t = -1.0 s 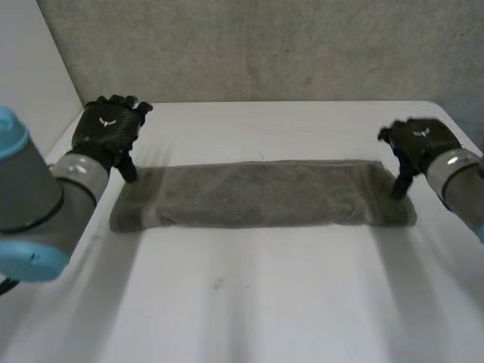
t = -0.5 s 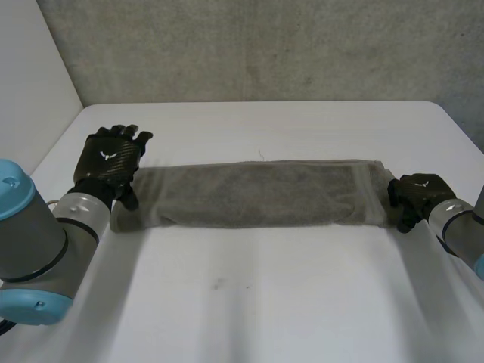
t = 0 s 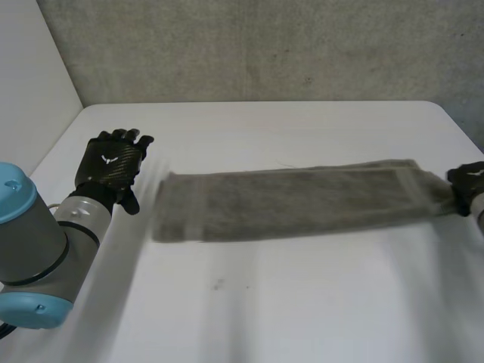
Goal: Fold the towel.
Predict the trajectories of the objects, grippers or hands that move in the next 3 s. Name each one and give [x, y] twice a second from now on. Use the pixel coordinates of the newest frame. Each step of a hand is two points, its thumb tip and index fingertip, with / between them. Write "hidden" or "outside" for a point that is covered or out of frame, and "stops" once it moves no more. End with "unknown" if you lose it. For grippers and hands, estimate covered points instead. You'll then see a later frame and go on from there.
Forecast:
gray towel: [295, 202] [296, 203] [274, 207] [263, 208] [258, 209] [246, 214] [246, 215]
left hand: [134, 211]/[152, 139] [134, 211]/[153, 138] [157, 203]/[177, 129] [178, 199]/[199, 126] [181, 196]/[200, 123] [191, 198]/[206, 124] [222, 209]/[234, 138]
right hand: [462, 213]/[453, 193] [352, 136]/[332, 98] [314, 184]/[295, 130] [310, 201]/[295, 152] [291, 215]/[269, 182] [241, 238]/[213, 188] [273, 206]/[258, 141]

